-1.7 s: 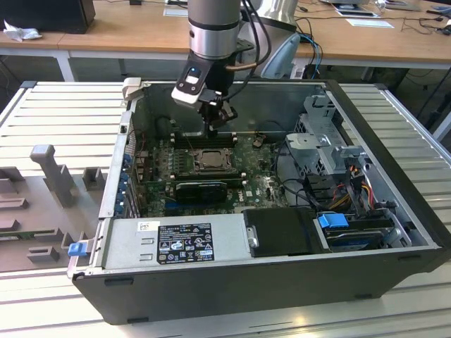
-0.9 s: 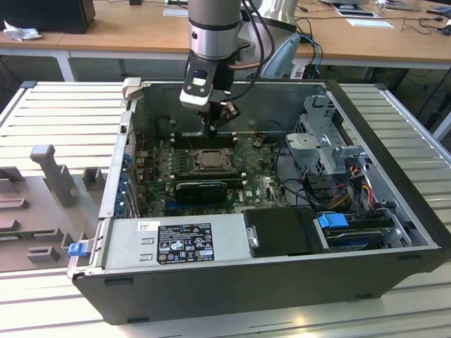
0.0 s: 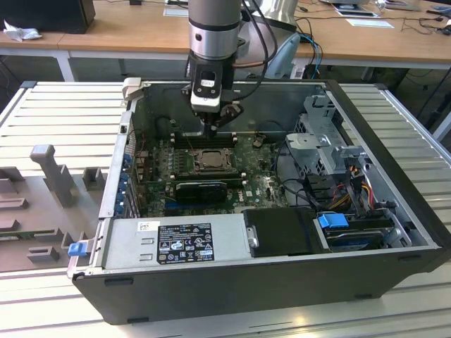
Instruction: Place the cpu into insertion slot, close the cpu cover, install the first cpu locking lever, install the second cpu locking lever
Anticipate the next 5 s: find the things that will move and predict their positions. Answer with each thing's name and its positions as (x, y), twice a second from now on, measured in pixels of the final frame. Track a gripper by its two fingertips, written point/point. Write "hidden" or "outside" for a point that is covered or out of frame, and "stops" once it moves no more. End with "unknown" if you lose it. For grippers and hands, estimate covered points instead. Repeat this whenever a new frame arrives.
gripper: (210, 138)/(210, 137) (210, 138)/(210, 138) (210, 138)/(210, 138) (210, 138)/(209, 138) (209, 138)/(209, 138) (209, 138)/(209, 138) (203, 139)/(203, 139) (195, 140)/(195, 140) (184, 141)/(184, 141) (177, 141)/(177, 141) (177, 137)/(176, 137)

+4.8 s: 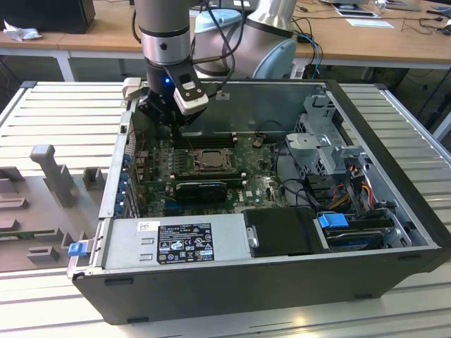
first metal CPU locking lever: (189, 142) (194, 143) (199, 143) (204, 143) (208, 144) stops
gripper: (177, 139)/(176, 139) (177, 135)/(176, 135) (180, 133)/(180, 133) (192, 133)/(192, 133) (203, 133)/(202, 133) (204, 133)/(203, 133) (206, 137)/(205, 137) (208, 139)/(208, 139) (210, 140)/(209, 140) stops

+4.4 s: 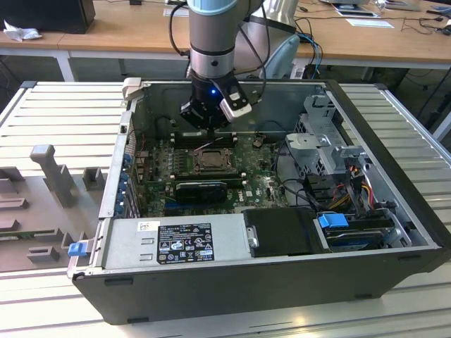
gripper: (210, 141)/(210, 141) (212, 141)/(212, 141) (214, 141)/(214, 141) (216, 142)/(216, 142) (217, 143)/(217, 143) (218, 145)/(217, 145) stops

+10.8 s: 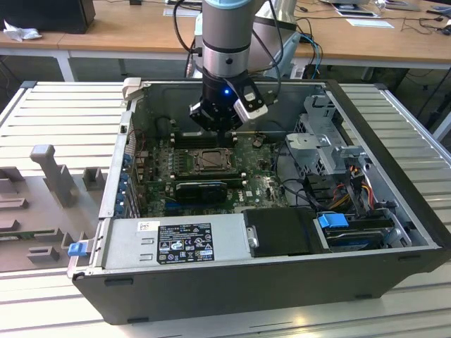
gripper: (220, 143)/(220, 143) (221, 147)/(221, 147) (221, 150)/(221, 150) (222, 154)/(221, 154) (221, 160)/(221, 160) (219, 163)/(219, 163) (212, 165)/(212, 165) (208, 168)/(208, 168) (205, 169)/(204, 169) (200, 170)/(200, 170) (198, 171)/(197, 171)

